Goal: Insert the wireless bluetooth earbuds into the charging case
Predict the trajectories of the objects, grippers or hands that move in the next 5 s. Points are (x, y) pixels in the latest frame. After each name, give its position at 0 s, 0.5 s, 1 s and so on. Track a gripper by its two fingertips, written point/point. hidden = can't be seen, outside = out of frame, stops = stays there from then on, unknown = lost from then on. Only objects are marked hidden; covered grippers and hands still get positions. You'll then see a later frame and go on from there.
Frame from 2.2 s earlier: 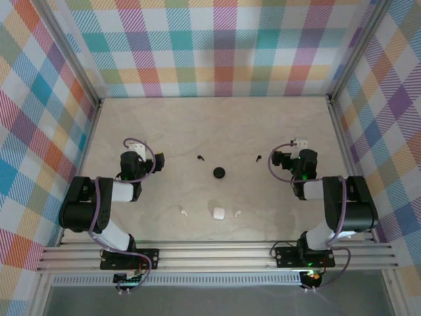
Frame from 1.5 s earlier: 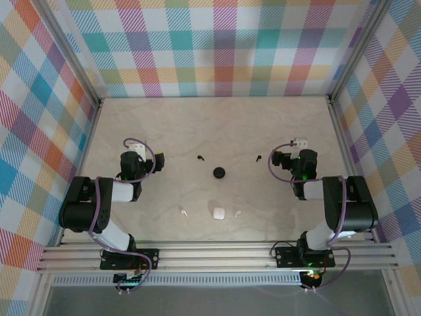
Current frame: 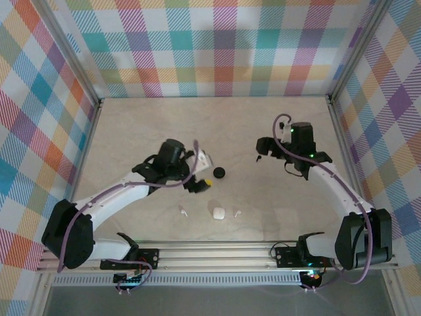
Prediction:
white charging case: (219, 213) (219, 213) (219, 213) (219, 213) hidden hidden hidden hidden (214, 173) (215, 178) (213, 185)
robot's left gripper: (202, 161)/(210, 181) (216, 200)/(215, 217) (218, 203)/(218, 220) (221, 207)/(221, 216) (217, 198)/(219, 208) (217, 176)/(220, 186) (216, 177)/(219, 186) (212, 173)/(218, 187) (191, 156)/(206, 176) (204, 171)/(209, 187) (207, 177)/(209, 190)
robot's right gripper: (260, 143)/(278, 146) (248, 170)/(264, 175) (248, 173)/(263, 179) (247, 172)/(262, 180) (244, 170)/(255, 178) (222, 179)/(232, 183) (213, 183)/(222, 185) (213, 182)/(214, 182) (217, 175)/(219, 172) (215, 182)/(215, 179) (214, 189)/(214, 185)

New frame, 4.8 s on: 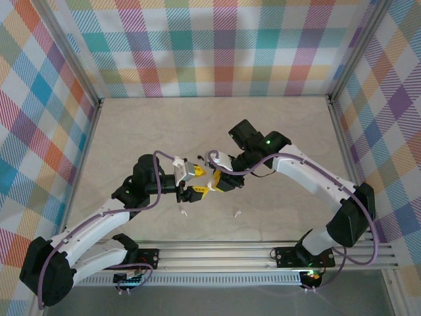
white charging case: (214, 184) (213, 185) (212, 186) (211, 186) (208, 185) (204, 182) (199, 182) stops
robot's left gripper: (206, 174)/(209, 189) (209, 181)/(210, 192) (210, 183)/(211, 192) (211, 188)/(211, 188) (206, 190)/(206, 192) (202, 185)/(202, 187) (197, 185)/(198, 186) stops
robot's right gripper: (214, 188)/(214, 184) (214, 189)/(214, 185) (214, 189)/(214, 185) (213, 188)/(212, 177) (213, 176)/(215, 163) (215, 169)/(221, 160) (238, 185)/(245, 186) (242, 208)/(248, 209) (238, 211)/(245, 213) (237, 211)/(243, 214) (237, 211)/(241, 212)

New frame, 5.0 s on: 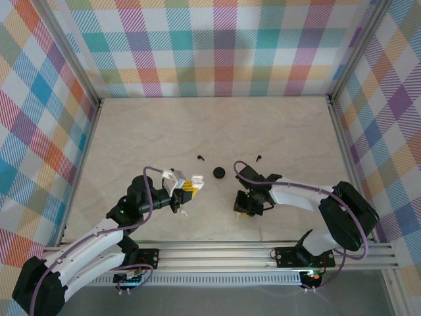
white charging case: (197, 182) (196, 182) (196, 182) (196, 183) (197, 180) (200, 177) (204, 173) (204, 168) (202, 165) stops
first white earbud: (238, 215) (237, 215) (235, 214) (233, 205) (228, 184) (217, 166) (211, 162) (209, 161) (207, 163) stops
robot's left gripper: (195, 187)/(196, 188) (195, 187)/(196, 188) (194, 188)/(195, 189) (194, 187)/(195, 188) (196, 185)/(197, 186) (199, 182)/(200, 184) (204, 179)/(205, 181) (204, 173)/(204, 175) (202, 171)/(203, 172) stops
robot's right gripper: (237, 211)/(241, 212) (236, 210)/(238, 211) (235, 210)/(239, 211) (236, 207)/(237, 207) (233, 184)/(234, 184) (216, 159)/(217, 159) (213, 156)/(213, 156) (211, 157)/(211, 157) (209, 158)/(210, 158) stops

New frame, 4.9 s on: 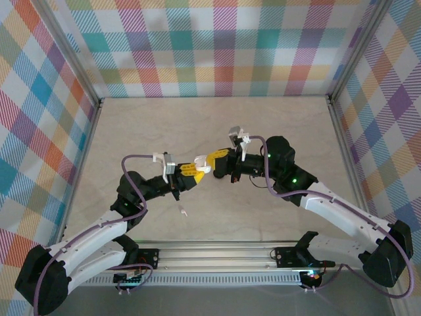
white charging case: (201, 165) (200, 164) (195, 165) (185, 170) (173, 175) (163, 178) (161, 179) (162, 179) (168, 178) (175, 178) (179, 178)
first white earbud: (205, 163) (204, 163) (199, 164) (189, 168) (177, 173) (167, 176) (165, 177) (166, 177) (172, 177) (179, 177) (183, 177)
robot's left gripper: (202, 170)/(202, 171) (202, 170)/(203, 172) (196, 168)/(196, 170) (186, 178)/(186, 180) (175, 185)/(176, 186) (163, 184)/(165, 185) (161, 184)/(162, 185) (160, 186)/(162, 187) (160, 185)/(162, 186) (171, 184)/(172, 186) (184, 182)/(185, 183)
robot's right gripper: (208, 159)/(208, 158) (207, 165)/(209, 161) (208, 166)/(214, 158) (208, 159)/(216, 155) (203, 162)/(212, 161) (190, 187)/(195, 186) (179, 210)/(186, 207) (186, 211)/(190, 209) (192, 208)/(194, 207) (216, 191)/(217, 191) (227, 178)/(228, 178)

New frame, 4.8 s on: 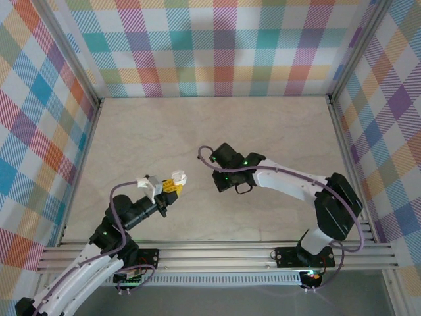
white charging case: (178, 178) (180, 178) (182, 179) (184, 180) (183, 181) (194, 176) (201, 168) (200, 164) (199, 160) (197, 154) (196, 151)
first white earbud: (182, 176) (184, 177) (186, 178) (187, 180) (187, 181) (198, 175) (205, 167) (204, 164) (204, 163) hidden hidden
second white earbud: hidden hidden hidden hidden (217, 169) (216, 157) (209, 157) (204, 156) (200, 154) (197, 151) (195, 149)
robot's left gripper: (179, 183)/(180, 185) (188, 183)/(190, 184) (188, 180)/(189, 182) (183, 186)/(184, 187) (181, 186)/(182, 187) (194, 181)/(195, 183) (200, 174)/(201, 175) (201, 170)/(202, 172) (199, 165)/(200, 166) (198, 159)/(199, 160) (198, 156)/(199, 157)
robot's right gripper: (220, 180)/(221, 180) (227, 181)/(228, 180) (220, 174)/(220, 174) (218, 175)/(218, 175) (217, 163)/(217, 163) (216, 156)/(216, 156) (209, 153)/(209, 153) (204, 154)/(204, 154) (201, 152)/(201, 152) (199, 148)/(199, 148) (197, 146)/(197, 146)

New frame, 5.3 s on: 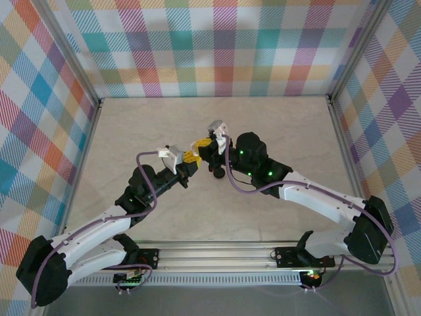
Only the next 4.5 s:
white charging case: (195, 149) (195, 149) (195, 149) (194, 147) (194, 146) (194, 146) (194, 145) (194, 142) stops
robot's left gripper: (198, 155)/(199, 156) (197, 155)/(199, 156) (198, 155)/(199, 156) (196, 153)/(198, 154) (196, 153)/(197, 154) (196, 151)/(198, 152) (196, 151)/(198, 152) (196, 148)/(198, 149) (198, 146)/(200, 147) (198, 145)/(200, 146)

